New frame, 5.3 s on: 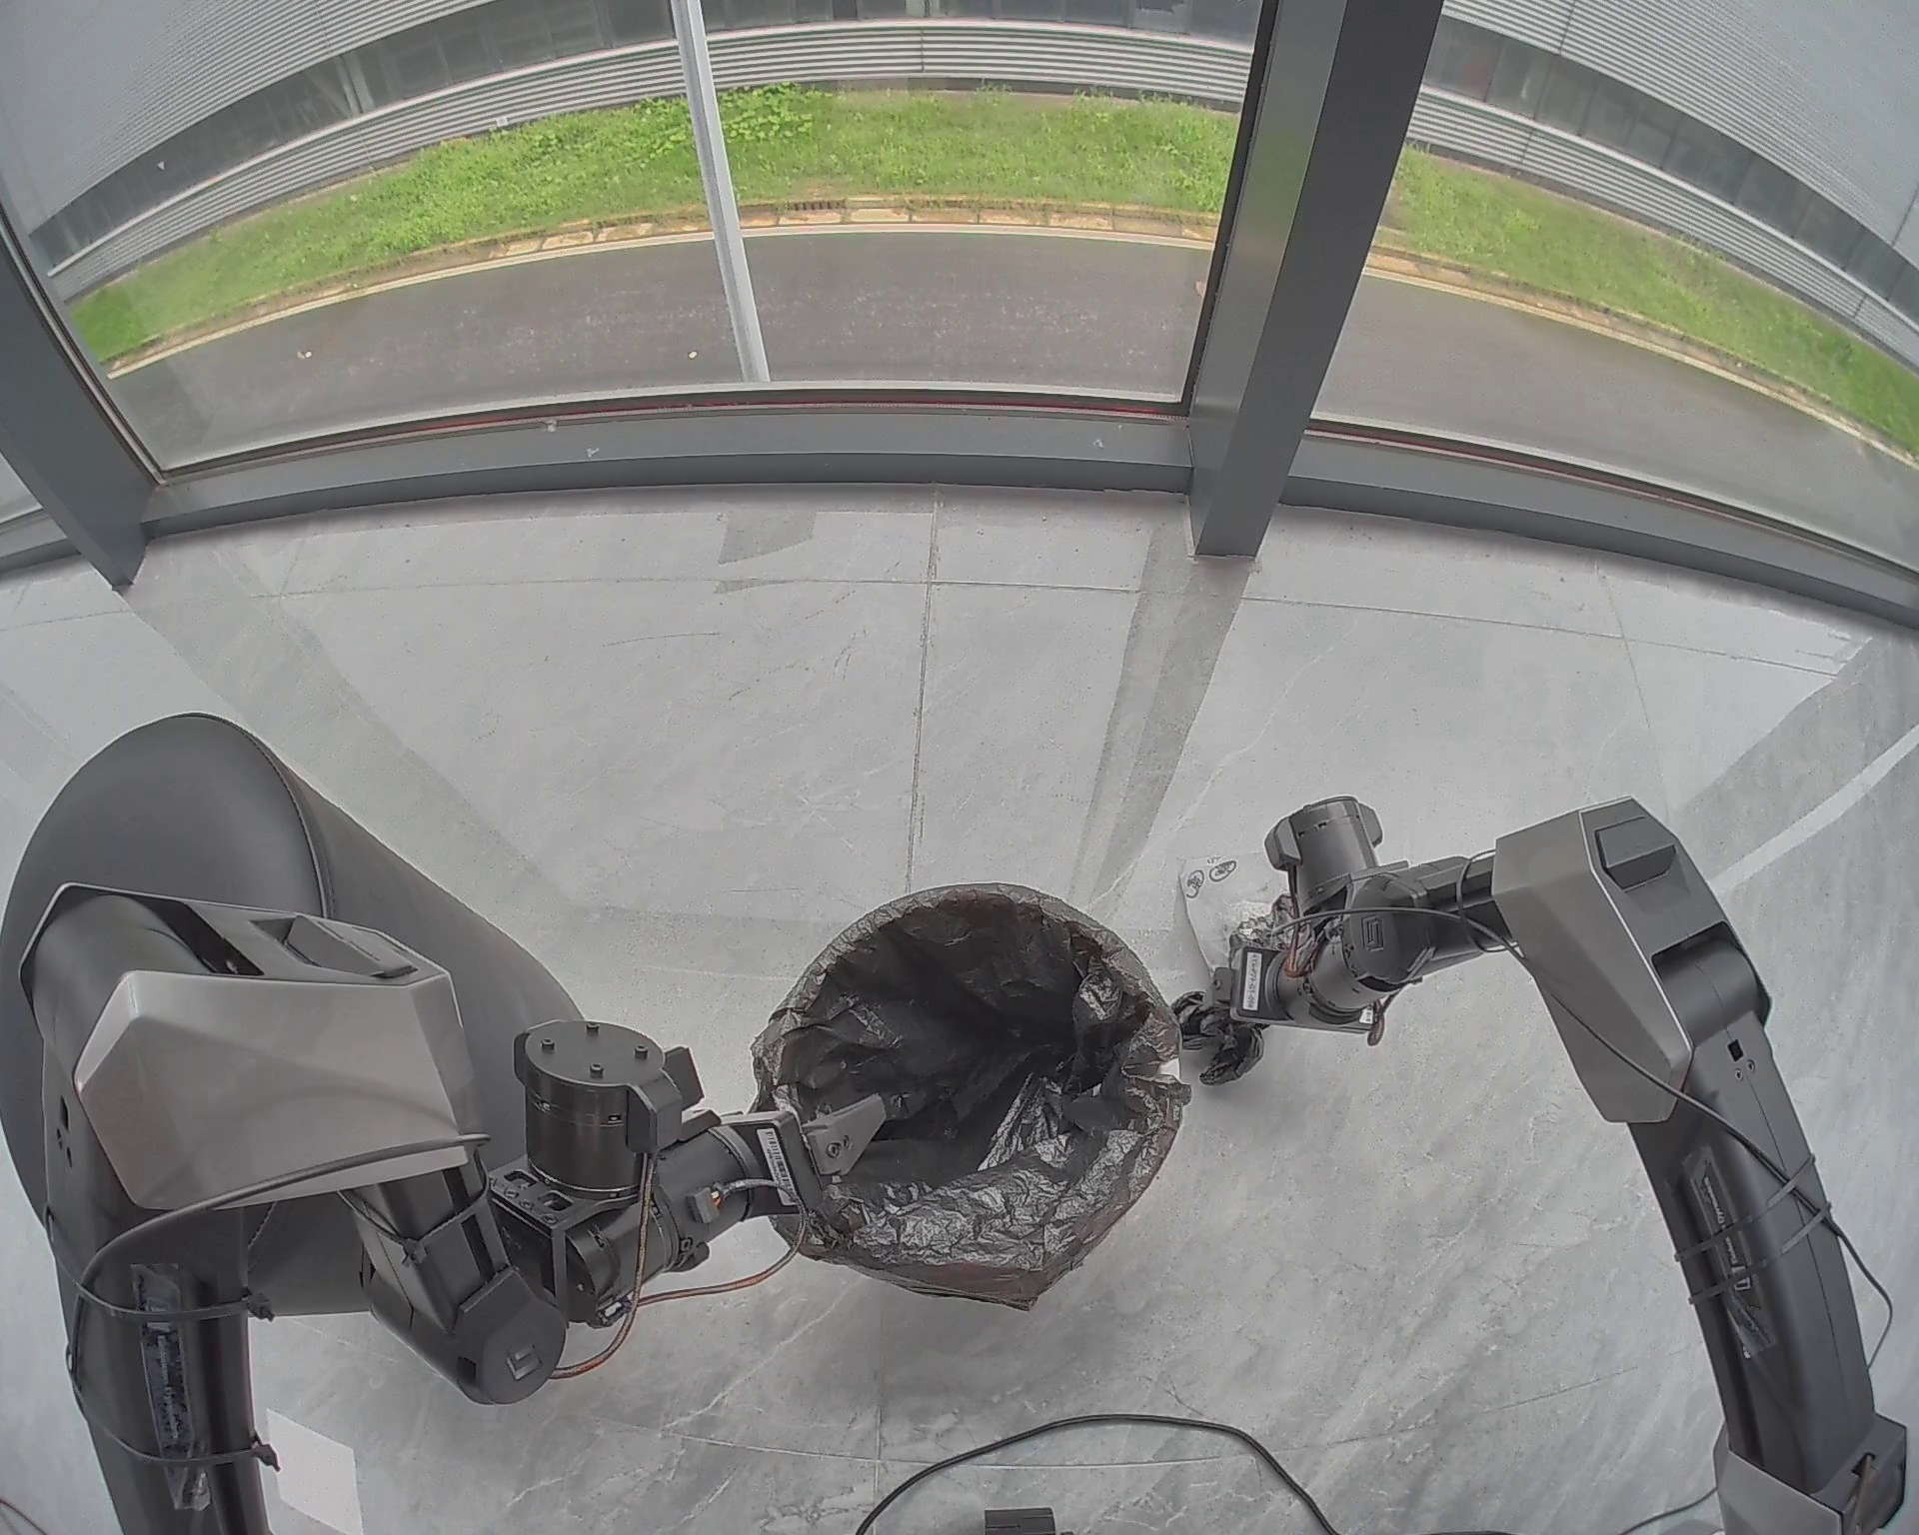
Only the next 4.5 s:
black plastic bag: (969, 1091) (969, 1091) (969, 1091) (969, 1091) (969, 1091) (969, 1091) (969, 1091) (972, 1091) (1010, 1135) (1100, 1243)
round trash bin: (969, 1088) (969, 1088) (969, 1088) (969, 1088) (969, 1088) (969, 1088) (969, 1088) (972, 1088) (1009, 1130) (1096, 1235)
crumpled black and white plastic wrapper: (1235, 968) (1247, 943) (1232, 821) (1105, 813) (977, 1111) (972, 1092) (969, 1077) (970, 1082) (1005, 1127) (1088, 1232)
robot's right gripper: (1212, 1004)/(1321, 1018) (1269, 1016)/(1274, 1016) (1274, 842)/(1280, 844) (1088, 900)/(1097, 901) (996, 1204)/(1005, 1202) (925, 1145)/(995, 1142) (886, 1094)/(1048, 1096) (855, 988)/(999, 1011) (859, 1044)/(995, 1064) (1036, 1347)/(1171, 1340)

